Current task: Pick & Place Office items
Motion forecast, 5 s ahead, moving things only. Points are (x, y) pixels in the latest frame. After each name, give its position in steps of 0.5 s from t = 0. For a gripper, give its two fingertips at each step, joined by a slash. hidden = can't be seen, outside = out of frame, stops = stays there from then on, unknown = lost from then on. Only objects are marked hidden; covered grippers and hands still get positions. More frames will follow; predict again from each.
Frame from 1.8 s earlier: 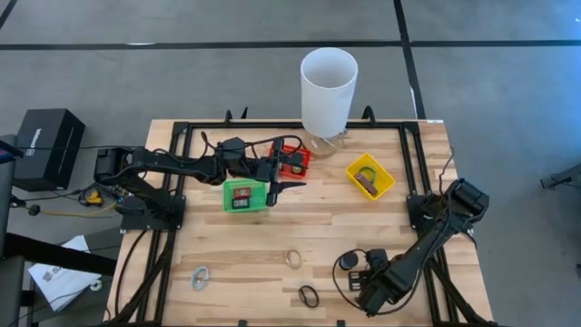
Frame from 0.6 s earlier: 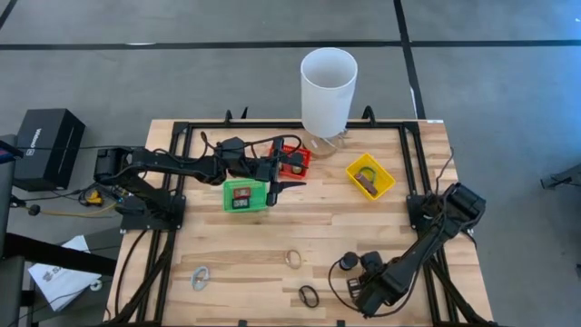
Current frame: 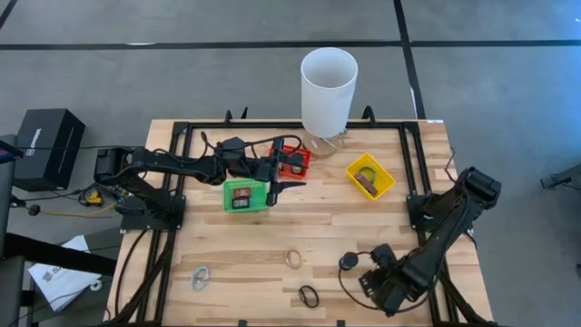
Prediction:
robot's right gripper: (380, 276)/(383, 275) (369, 282)/(376, 277) (368, 282)/(381, 275) (367, 283)/(378, 276) (367, 283)/(377, 276) (369, 283)/(378, 276) (370, 283)/(377, 277) (375, 282)/(382, 276) (376, 250)/(383, 242) (373, 202)/(379, 192) (346, 187)/(350, 178)

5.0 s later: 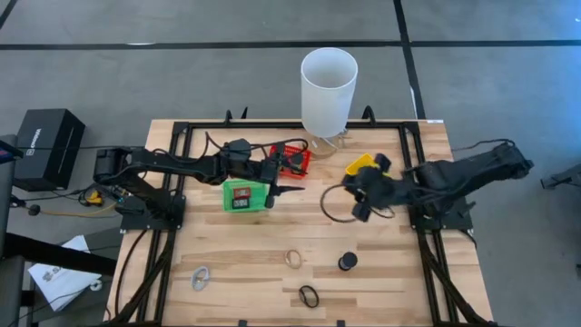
small dark box: hidden (329, 171) (316, 187) (300, 206) (294, 212) (292, 213) (292, 214) (292, 212) (291, 215) (277, 209) (261, 200)
robot's left gripper: (307, 175)/(305, 188) (282, 156)/(283, 169) (282, 184)/(280, 196) (294, 202)/(290, 214) (294, 206)/(290, 218) (294, 206)/(290, 218) (293, 209)/(291, 215) (292, 209)/(291, 214) (289, 210)/(288, 214) (271, 199)/(271, 203) (252, 192)/(252, 196)
robot's right gripper: (346, 187)/(350, 178) (332, 161)/(334, 152) (314, 198)/(312, 190) (299, 213)/(296, 206) (292, 216)/(290, 210) (291, 219)/(289, 212) (291, 219)/(288, 212) (291, 217)/(288, 208) (293, 208)/(292, 199) (304, 214)/(304, 205) (301, 213)/(302, 203)

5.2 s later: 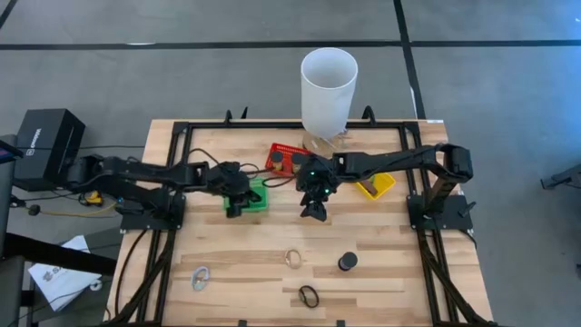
robot's left gripper: (252, 192)/(252, 196) (253, 196)/(253, 200) (255, 187)/(255, 198) (256, 176)/(257, 188) (256, 192)/(255, 202) (256, 199)/(255, 209) stops
robot's right gripper: (301, 215)/(301, 205) (301, 215)/(301, 205) (301, 215)/(301, 205) (306, 215)/(304, 205) (320, 223)/(316, 211) (340, 236)/(332, 225) (339, 224)/(334, 213) (340, 227)/(334, 215) (343, 247)/(333, 235) (326, 257)/(317, 245) (338, 270)/(328, 258)

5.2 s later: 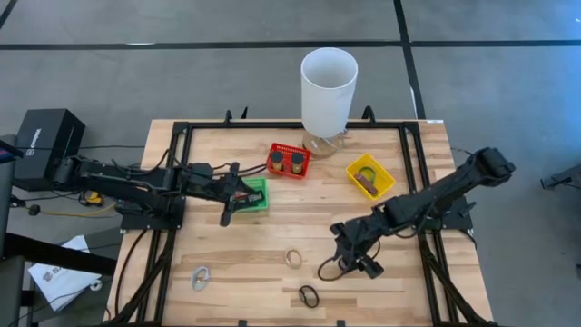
robot's right gripper: (345, 274)/(336, 262) (344, 271)/(336, 258) (346, 274)/(337, 258) (349, 270)/(340, 254) (348, 272)/(339, 256) (346, 276)/(338, 260) (343, 270)/(338, 260) (334, 253)/(332, 248) (327, 251)/(325, 245) (324, 246)/(319, 233) (337, 229)/(333, 214)

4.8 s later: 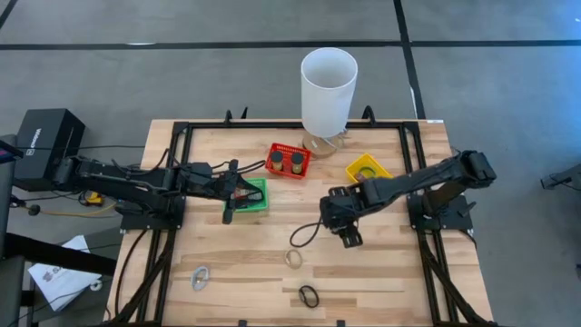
blue bottle with black cap: hidden hidden hidden (335, 223) (333, 220) (319, 205) (298, 177) (293, 170) (293, 168) stops
robot's right gripper: (337, 233)/(333, 218) (339, 231)/(335, 217) (341, 230)/(337, 216) (340, 227)/(336, 215) (339, 224)/(335, 212) (327, 209)/(323, 198) (302, 178)/(299, 166) (303, 178)/(301, 167) (300, 173)/(297, 162) (303, 164)/(301, 153) (300, 167)/(298, 156)

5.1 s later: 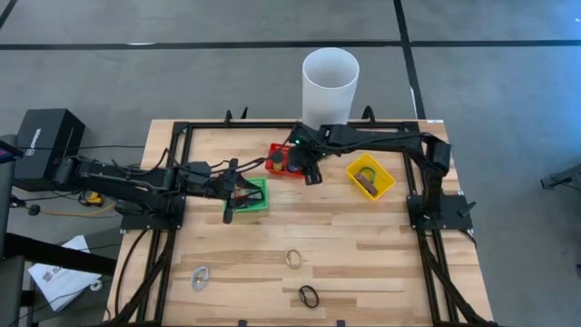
blue bottle with black cap: (293, 166) (295, 173) (296, 180) (298, 185) (298, 185) (297, 184) (297, 184) hidden hidden (297, 184) (297, 184)
red plastic basket: (287, 161) (288, 167) (289, 172) (290, 177) stops
yellow bottle with black cap: (277, 161) (278, 166) (279, 171) (281, 174) (281, 174) (281, 174) (281, 174) hidden hidden (281, 174) (281, 174)
robot's right gripper: (299, 168)/(297, 156) (303, 177)/(300, 166) (304, 189)/(300, 178) (302, 190)/(297, 178) (300, 191)/(293, 179) (299, 192)/(292, 180) (298, 192)/(292, 180) (295, 188)/(289, 173) (300, 202)/(297, 186) (305, 255)/(302, 238) (305, 285)/(304, 268)

